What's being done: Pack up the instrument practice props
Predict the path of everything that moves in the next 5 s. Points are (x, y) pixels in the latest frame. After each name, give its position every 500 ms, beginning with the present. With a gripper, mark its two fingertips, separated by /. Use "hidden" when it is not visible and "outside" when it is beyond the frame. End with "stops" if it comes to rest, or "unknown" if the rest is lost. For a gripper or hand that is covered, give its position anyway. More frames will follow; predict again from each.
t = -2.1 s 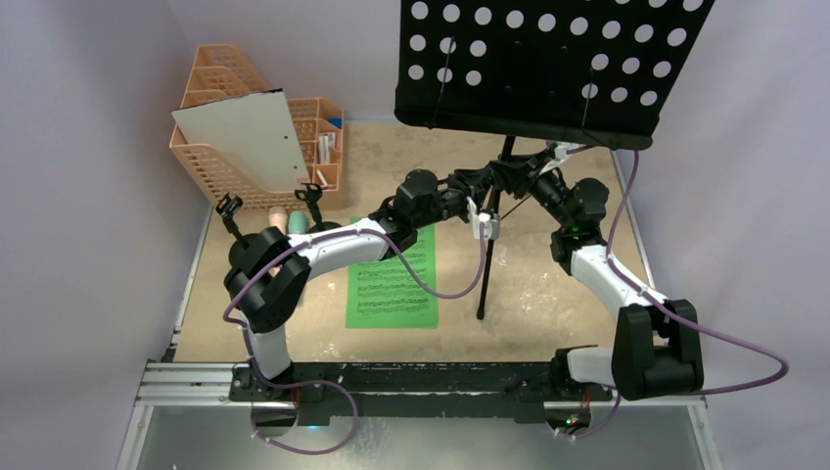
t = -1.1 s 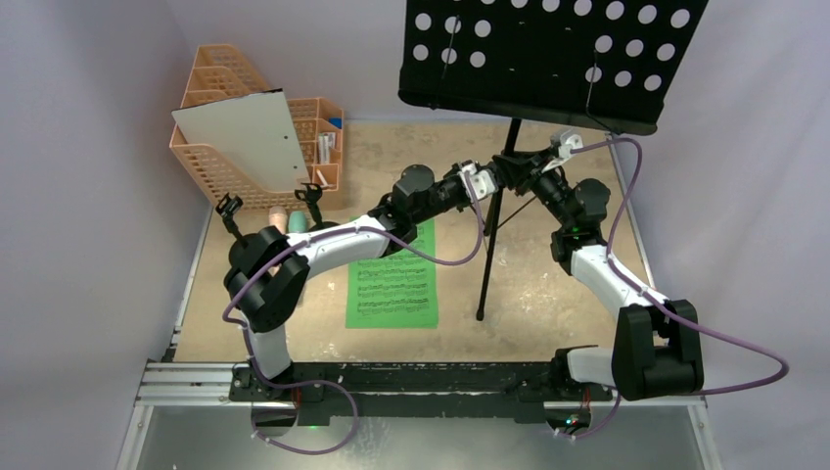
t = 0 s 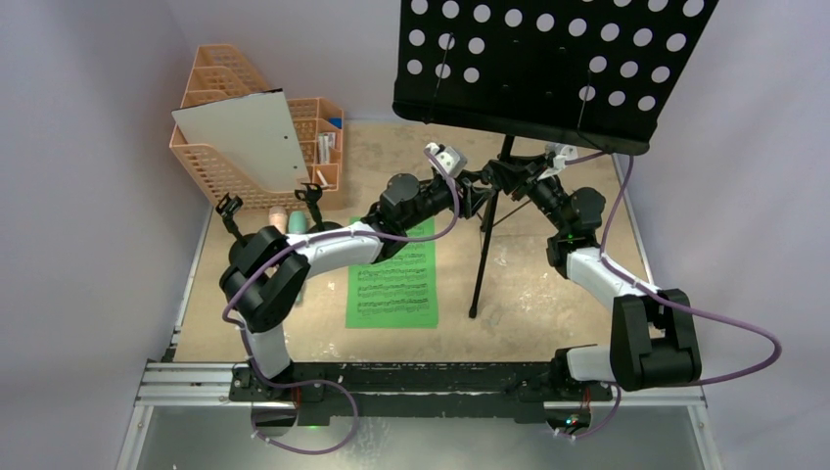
robot's left gripper: (480, 176)/(493, 189) (476, 173)/(490, 179) (479, 175)/(492, 177) (485, 176)/(492, 176) (486, 178)/(491, 174) (487, 184)/(489, 177) (484, 190)/(486, 177) (457, 176)/(473, 181) (469, 178)/(479, 202) (482, 173)/(486, 194) (487, 177)/(488, 190)

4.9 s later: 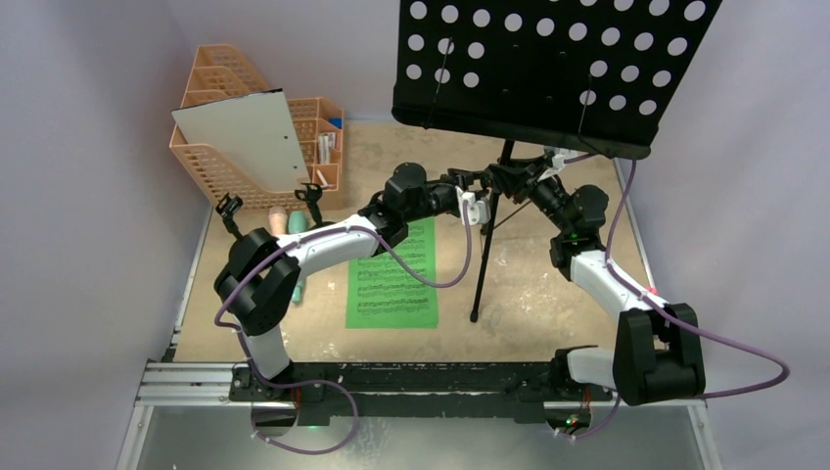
robot's left gripper: (487, 175)/(489, 191) (488, 177)/(491, 188) (483, 181)/(491, 183) (488, 189)/(492, 180) (473, 182)/(489, 186) (472, 191)/(483, 212) (486, 174)/(491, 191) (488, 176)/(490, 188) (488, 175)/(493, 184) (485, 169)/(487, 169) (478, 172)/(491, 169)

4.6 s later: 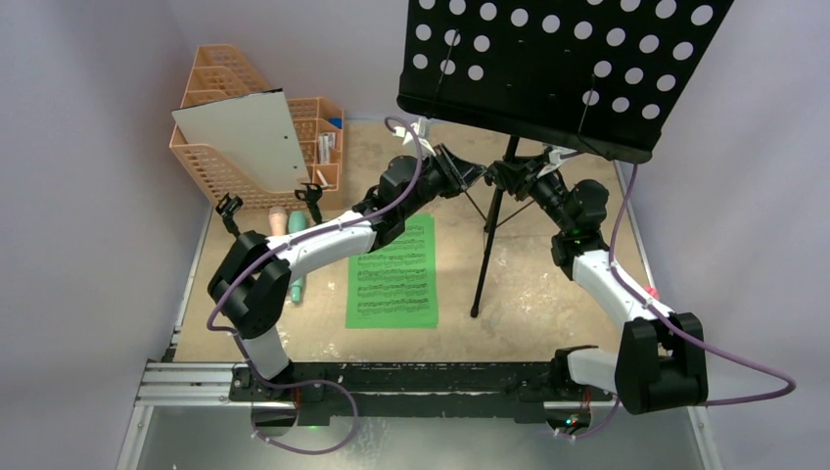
robot's left gripper: (482, 170)/(486, 169) (478, 174)/(492, 172) (482, 174)/(496, 178) (482, 174)/(492, 178) (476, 164)/(481, 161) (460, 170)/(473, 165) (460, 148)/(476, 161) (472, 140)/(481, 159) (476, 122)/(481, 144) (496, 119)/(499, 143) (512, 128)/(513, 140)

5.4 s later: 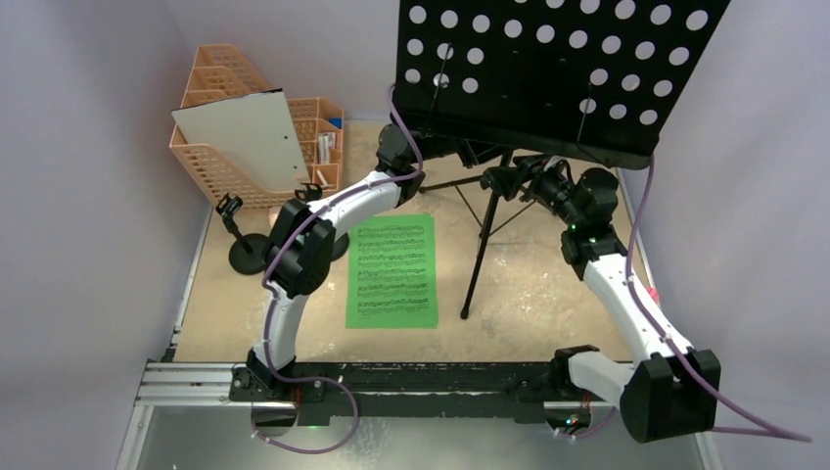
black music stand: (538, 106) (560, 109) (541, 98) (540, 96) (540, 94) (541, 86) (543, 86) (544, 92) (545, 96) (542, 95) (538, 93)
robot's left gripper: (518, 134)/(519, 141) (530, 137)/(531, 144) (523, 125)/(525, 131) (522, 124)/(525, 130) (523, 123)/(525, 130) (526, 115)/(529, 121) (532, 122)/(535, 128) (522, 136)/(525, 142) (527, 145)/(530, 152) stops
robot's right gripper: (490, 167)/(511, 158) (499, 190)/(523, 186) (489, 215)/(506, 213) (491, 218)/(492, 218) (495, 215)/(497, 214) (499, 197)/(502, 196) (501, 186)/(503, 185) (496, 191)/(499, 189) (499, 179)/(528, 170) (486, 187)/(516, 174) (481, 179)/(510, 168)

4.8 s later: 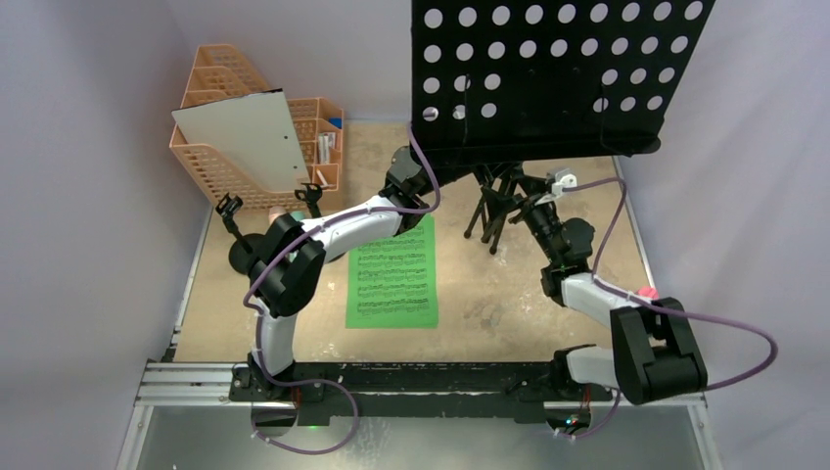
black music stand: (539, 95) (536, 90) (533, 87) (504, 116) (495, 165) (497, 210) (507, 213) (520, 212) (530, 212) stops
robot's left gripper: (524, 143)/(527, 150) (521, 139)/(525, 145) (519, 137)/(523, 142) (507, 161)/(511, 163) (498, 189)/(502, 188) (498, 221)/(501, 218) (497, 229)/(500, 225) (486, 228)/(492, 218) (471, 198)/(480, 191) (383, 182)/(409, 180) (260, 187)/(303, 184)
robot's right gripper: (483, 185)/(513, 173) (478, 173)/(500, 164) (481, 182)/(496, 175) (479, 215)/(491, 211) (479, 241)/(490, 240) (483, 261)/(494, 266) (483, 265)/(495, 271) (504, 248)/(516, 258) (503, 251)/(517, 260) (516, 224)/(542, 240) (580, 198)/(616, 213)

